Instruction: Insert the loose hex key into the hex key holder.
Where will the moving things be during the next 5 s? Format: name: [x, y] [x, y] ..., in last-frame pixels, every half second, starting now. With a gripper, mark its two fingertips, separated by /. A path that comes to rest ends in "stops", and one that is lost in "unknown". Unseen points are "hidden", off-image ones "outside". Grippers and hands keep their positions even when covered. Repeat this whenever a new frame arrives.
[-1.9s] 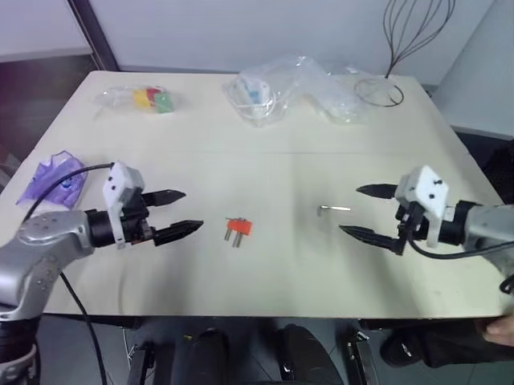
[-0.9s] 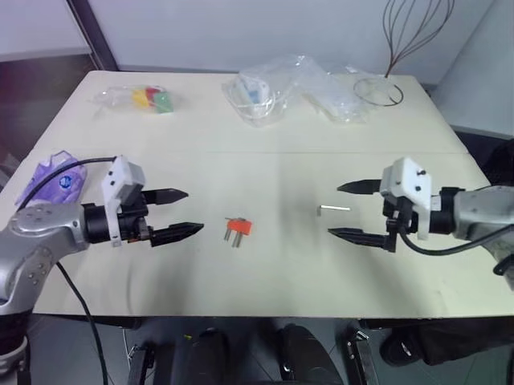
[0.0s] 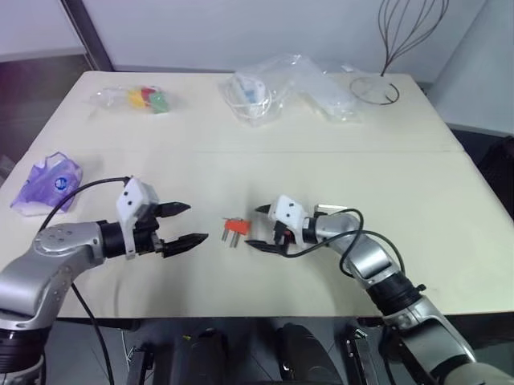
orange hex key holder with keys: [235, 229] [235, 229] [241, 202] [248, 175] [246, 147] [245, 157] [249, 157] [245, 161] [240, 165] stops
left gripper: [191, 206]/[209, 235] [189, 205]/[206, 234] [200, 187]/[216, 215] [210, 169]/[226, 195] [230, 148]/[243, 174] [242, 143]/[254, 166] [254, 155]/[259, 159] [250, 159]/[255, 163] [246, 164]/[251, 167] stops
right gripper: [255, 209]/[244, 241] [246, 209]/[236, 241] [252, 186]/[246, 212] [259, 163]/[255, 183] [259, 135]/[259, 156] [257, 146]/[259, 165] [260, 144]/[260, 164] [296, 157]/[290, 182] [331, 170]/[319, 199] [334, 184]/[320, 213] [328, 183]/[315, 211]

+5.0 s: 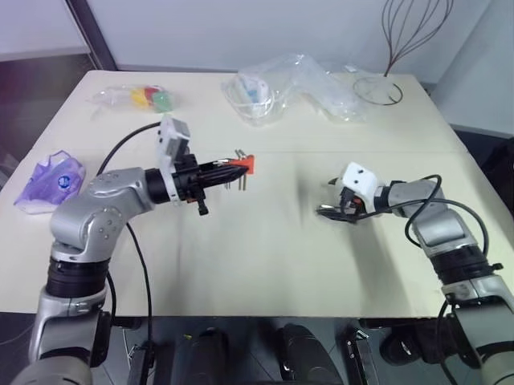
orange hex key holder with keys: [238, 167] [239, 167] [239, 166] [238, 167] [240, 150] [244, 135] [245, 133] stops
silver hex key: [333, 208] [330, 207] [324, 204] [313, 180] [296, 99] [268, 77] [251, 92] [258, 91] [267, 86] [273, 85] [266, 86]
left gripper: [244, 166]/[249, 169] [245, 167]/[250, 170] [245, 166]/[250, 169] [244, 166]/[248, 169] [246, 148]/[251, 151] [250, 132]/[255, 135] [251, 131]/[256, 133] stops
right gripper: [328, 183]/[315, 211] [333, 184]/[319, 212] [319, 194]/[311, 205] [307, 172]/[303, 175] [298, 83]/[294, 85] [272, 56]/[268, 58] [253, 68]/[249, 72] [262, 69]/[257, 72] [270, 63]/[266, 67] [276, 64]/[272, 67] [269, 64]/[265, 68]

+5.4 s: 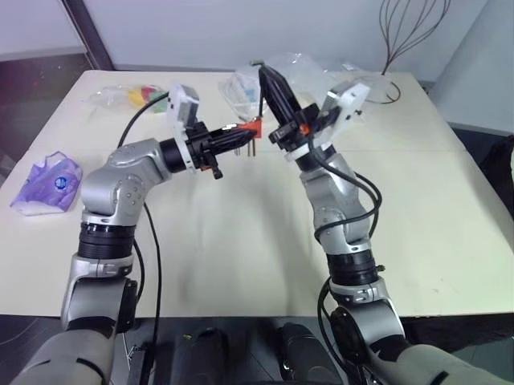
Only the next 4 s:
orange hex key holder with keys: [247, 132] [249, 131] [250, 131] [251, 131] [248, 129] [263, 155] [274, 184] [274, 206] [270, 209]
silver hex key: [261, 87] [260, 91] [261, 94] [261, 100] [259, 127] [273, 155] [282, 185] [283, 207] [279, 209]
left gripper: [253, 129]/[258, 132] [255, 128]/[260, 131] [257, 128]/[262, 131] [257, 128]/[262, 131] [255, 126]/[259, 128] [267, 151]/[271, 154] [276, 180]/[280, 182] [279, 203]/[284, 203] [278, 207]/[283, 205]
right gripper: [263, 65]/[259, 68] [262, 68]/[258, 71] [262, 72]/[258, 75] [264, 77]/[260, 81] [262, 98]/[247, 105] [313, 125]/[286, 138] [343, 148]/[307, 163] [341, 157]/[305, 172] [339, 158]/[302, 174]

